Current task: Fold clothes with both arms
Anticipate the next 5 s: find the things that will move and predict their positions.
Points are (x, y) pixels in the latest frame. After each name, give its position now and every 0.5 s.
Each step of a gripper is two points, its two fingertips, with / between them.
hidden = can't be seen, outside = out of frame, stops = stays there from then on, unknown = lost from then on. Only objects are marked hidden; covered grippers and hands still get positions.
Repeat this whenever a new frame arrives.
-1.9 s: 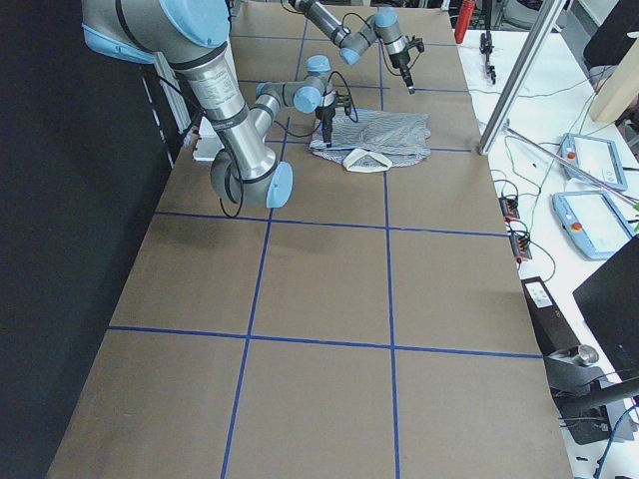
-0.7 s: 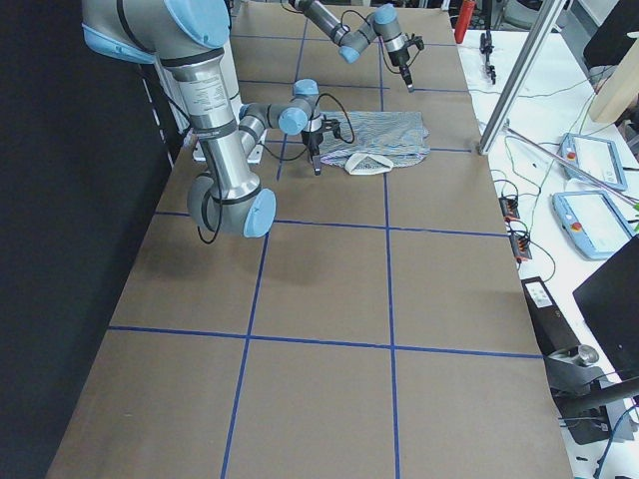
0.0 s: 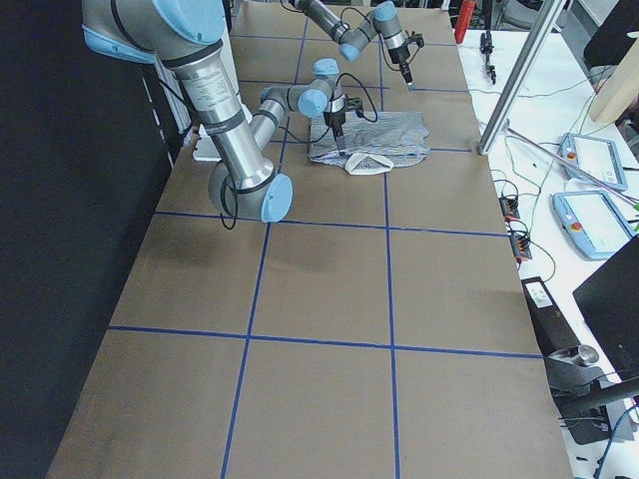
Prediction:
robot's right gripper: (337, 145)/(341, 158) (340, 143)/(344, 155) (339, 148)/(342, 160) (340, 153)/(344, 164) (343, 165)/(349, 176) (348, 174)/(355, 186) (361, 153)/(366, 164) (359, 151)/(364, 162) (358, 154)/(363, 165) (361, 156)/(366, 167) (367, 163)/(373, 174)

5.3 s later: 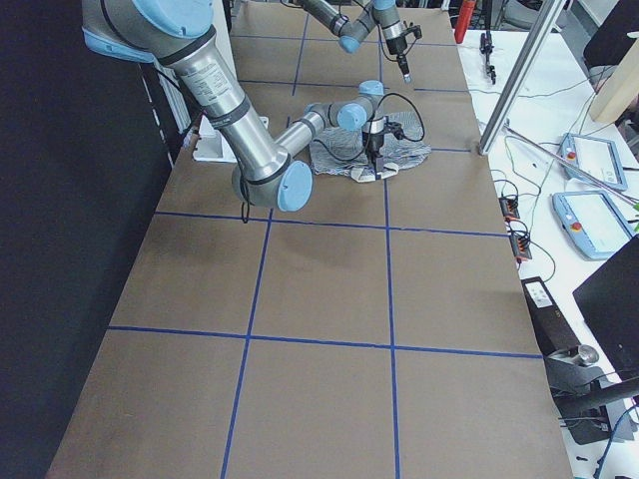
robot's right gripper: (370, 168)/(377, 179) (375, 169)/(382, 181) (385, 147)/(390, 159) (391, 146)/(396, 157) (398, 155)/(403, 166) (420, 169)/(428, 179) (415, 151)/(421, 164) (377, 142)/(373, 158) (340, 145)/(330, 160) (335, 151)/(325, 164) (334, 158)/(323, 171)

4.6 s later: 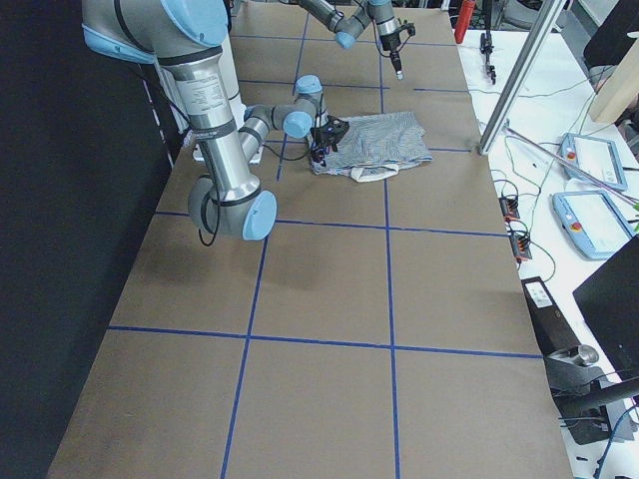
robot's left gripper: (400, 80)/(401, 82) (401, 79)/(401, 81) (401, 78)/(402, 80) (401, 78)/(402, 80) (401, 78)/(402, 80) (399, 76)/(400, 77) (362, 73)/(364, 74) (325, 98)/(328, 99) (304, 110)/(307, 114) (301, 113)/(304, 117) (299, 116)/(302, 120)
robot's right gripper: (335, 152)/(325, 166) (333, 158)/(322, 171) (330, 162)/(321, 174) (327, 165)/(320, 174) (324, 169)/(323, 170) (322, 161)/(321, 162) (310, 154)/(310, 154) (305, 153)/(304, 154) stops

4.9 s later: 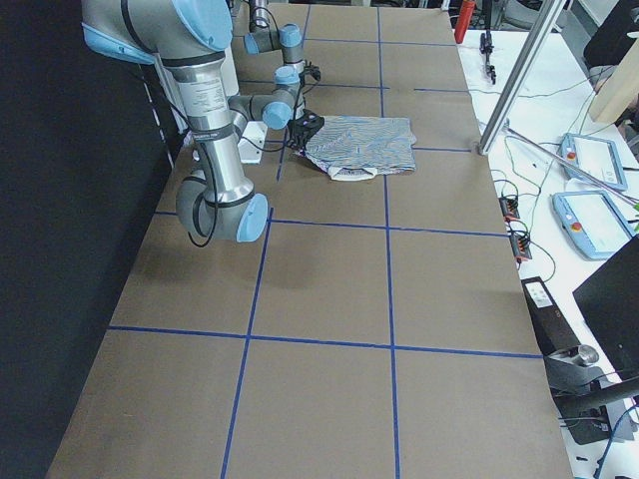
striped shirt with white collar: (358, 146) (357, 145) (356, 145) (357, 145) (365, 145) (373, 146) stops
robot's left gripper: (300, 115)/(302, 119) (299, 117)/(302, 120) (300, 119)/(300, 119) (299, 102)/(299, 102) (345, 92)/(345, 92) (369, 96)/(369, 96) (387, 105)/(387, 105) (409, 99)/(412, 102) (394, 106)/(395, 107) (386, 104)/(386, 104) (387, 95)/(387, 95)
robot's right gripper: (304, 154)/(304, 155) (304, 156)/(303, 157) (304, 156)/(303, 156) (305, 143)/(304, 144) (347, 138)/(346, 139) (381, 142)/(380, 143) (403, 151)/(400, 154) (433, 145)/(422, 159) (428, 137)/(416, 155) (387, 138)/(384, 144) (375, 138)/(375, 138)

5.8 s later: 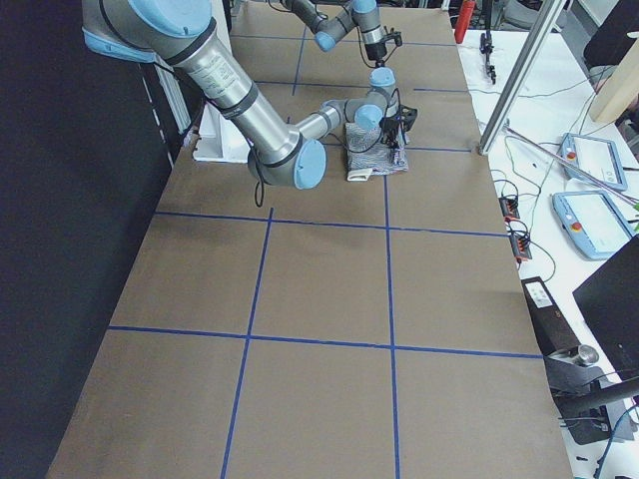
robot's left gripper: (387, 91)/(387, 91) (384, 89)/(385, 89) (384, 103)/(384, 103) (382, 121)/(382, 121) (382, 125)/(382, 125) (378, 129)/(378, 129) (400, 125)/(400, 125) (424, 114)/(424, 114) (432, 72)/(432, 72) (429, 16)/(429, 16) outside
robot's right gripper: (391, 147)/(391, 147) (428, 151)/(428, 151) (453, 153)/(453, 153) (452, 160)/(452, 160) (450, 161)/(450, 161) (450, 160)/(450, 160) (449, 159)/(449, 159) (447, 159)/(447, 159) (456, 197)/(456, 197) (478, 252)/(478, 252) (438, 290)/(442, 308)

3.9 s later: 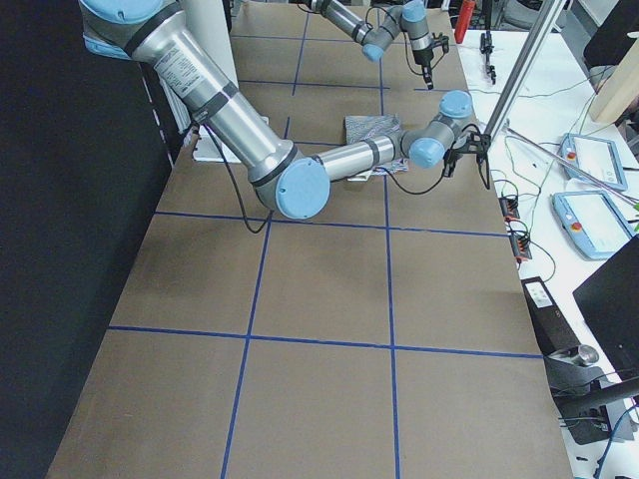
robot's left gripper: (432, 84)/(432, 84) (431, 28)/(430, 28) outside outside outside outside outside outside stops
robot's right gripper: (452, 183)/(452, 183) (476, 241)/(476, 241) (451, 285)/(454, 298) (411, 299)/(414, 334) (403, 305)/(405, 340) (390, 314)/(390, 350) (386, 321)/(389, 357) (388, 305)/(393, 340) (373, 289)/(378, 322) (375, 296)/(380, 330) (377, 294)/(383, 327)

